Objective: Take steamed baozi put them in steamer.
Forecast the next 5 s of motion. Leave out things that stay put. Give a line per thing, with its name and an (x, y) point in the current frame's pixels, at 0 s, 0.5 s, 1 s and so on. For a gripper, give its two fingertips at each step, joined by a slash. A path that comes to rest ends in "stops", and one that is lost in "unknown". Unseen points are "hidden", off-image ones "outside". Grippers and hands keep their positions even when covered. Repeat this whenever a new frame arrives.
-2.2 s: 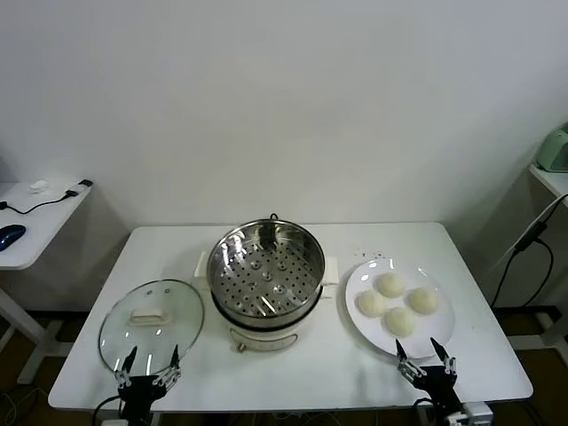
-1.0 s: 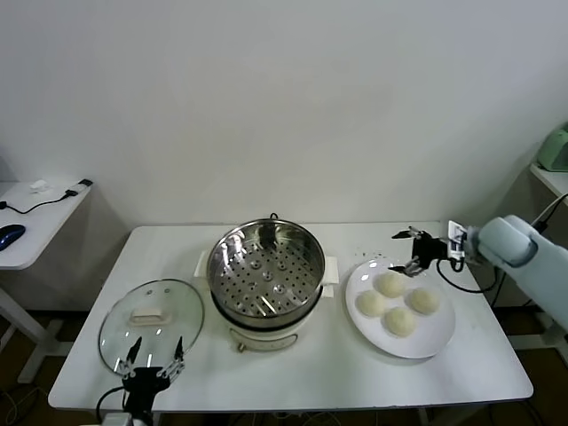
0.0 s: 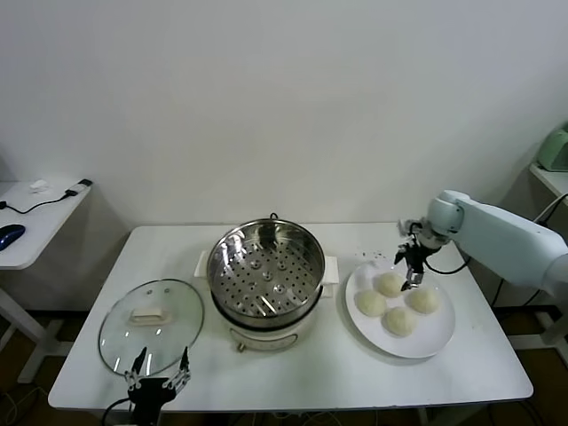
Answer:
white baozi: (390, 285) (384, 266) (377, 246) (354, 228) (298, 237) (275, 250) (268, 251) stops
robot's left gripper: (146, 348)/(186, 346) (147, 349)/(187, 348) (148, 350)/(188, 349) (149, 346)/(190, 346) (151, 344)/(192, 344) stops
robot's right gripper: (397, 266)/(402, 293) (393, 273)/(397, 296) (389, 259)/(394, 280) (329, 207)/(344, 228) (278, 237)/(303, 249) (260, 244)/(285, 250) (250, 240)/(281, 248) (307, 213)/(336, 230) (370, 254)/(386, 283) (373, 284)/(381, 314) (372, 291)/(377, 315)

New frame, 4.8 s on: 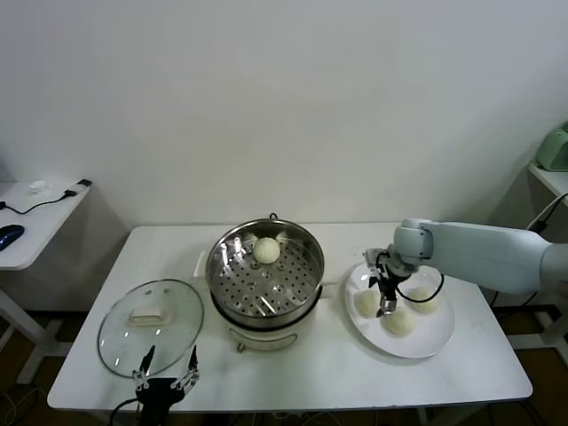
white baozi: (371, 303) (369, 302) (363, 248) (275, 231) (244, 263) (238, 273) stops
white baozi: (400, 321) (400, 321) (400, 321) (400, 321) (400, 321) (400, 321) (400, 321) (400, 321) (400, 321) (400, 311) (399, 299)
robot's right gripper: (373, 289)/(379, 317) (374, 288)/(378, 309) (354, 224)/(358, 246) (271, 228)/(274, 252) (245, 257)/(247, 280) (242, 255)/(246, 286) (322, 231)/(334, 262) (401, 277)/(413, 309) (407, 300)/(414, 332) (401, 307)/(406, 336) (400, 288)/(406, 312)

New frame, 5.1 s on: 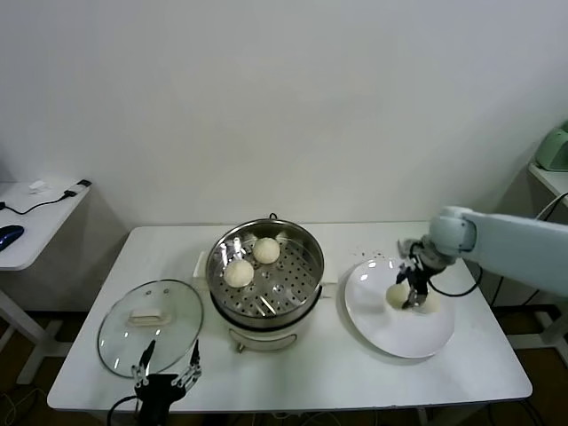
white baozi: (399, 296) (323, 242) (280, 268) (269, 286) (264, 297) (262, 301) stops
white baozi: (423, 300) (423, 300) (423, 300) (423, 300) (423, 300) (423, 300) (423, 300) (423, 300) (423, 299) (409, 278) (358, 243)
robot's right gripper: (397, 272)/(403, 296) (312, 215)/(330, 237) (264, 266)/(292, 277) (250, 296)/(278, 302) (242, 290)/(278, 297) (319, 225)/(351, 245) (417, 245)/(434, 274) (430, 276)/(441, 305) (424, 285)/(432, 313) (418, 273)/(424, 295) (352, 220)/(358, 243)

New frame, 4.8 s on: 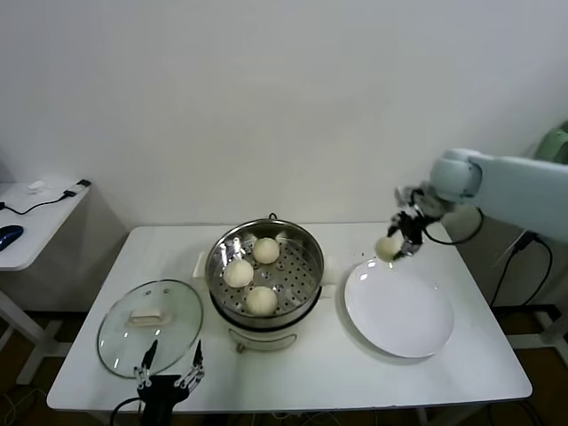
white baozi: (388, 248) (313, 235) (290, 264) (290, 268) (290, 273) stops
robot's left gripper: (157, 341)/(199, 340) (158, 334)/(200, 334) (157, 336)/(199, 335) (156, 337)/(198, 336) (154, 335)/(196, 334) (151, 322)/(194, 323) (144, 313)/(187, 316) (125, 306)/(170, 311) (111, 306)/(146, 318) (115, 313)/(134, 329) (127, 304)/(139, 321)
robot's right gripper: (386, 235)/(392, 258) (316, 225)/(321, 249) (294, 253)/(299, 276) (288, 259)/(295, 289) (279, 216)/(279, 248) (329, 169)/(309, 195) (403, 205)/(373, 217) (425, 282)/(393, 286) (424, 299)/(390, 301) (428, 302)/(393, 303) (429, 303)/(394, 305)

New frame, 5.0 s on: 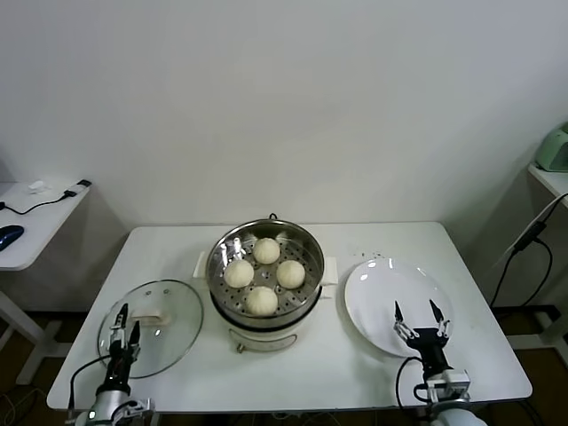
glass lid with white handle: (151, 328) (151, 328) (149, 326) (137, 318) (135, 295) (175, 268) (235, 266) (264, 268) stops
robot's left gripper: (127, 304)/(139, 321) (134, 299)/(143, 314) (141, 304)/(144, 309) (135, 298)/(136, 300) (107, 269)/(109, 271) (162, 239)/(164, 241) (231, 235)/(232, 237) (261, 234)/(262, 237) (262, 240)/(262, 242) (263, 241)/(264, 246) (253, 235)/(261, 256)
robot's right gripper: (429, 303)/(394, 305) (426, 303)/(392, 304) (426, 304)/(392, 305) (428, 305)/(393, 306) (429, 303)/(394, 305) (431, 305)/(395, 307) (433, 309)/(397, 310) (442, 313)/(405, 312) (444, 311)/(407, 309) (442, 310)/(405, 309) (434, 308)/(397, 308)

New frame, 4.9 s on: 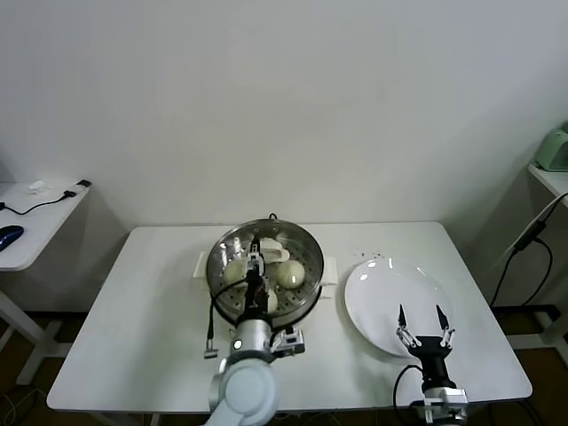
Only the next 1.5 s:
robot's left gripper: (257, 237)/(262, 255) (209, 237)/(237, 260) (121, 268)/(162, 275) (124, 301)/(162, 302)
robot's right gripper: (436, 308)/(399, 308) (430, 310)/(394, 310) (428, 312)/(392, 312) (425, 317)/(390, 317)

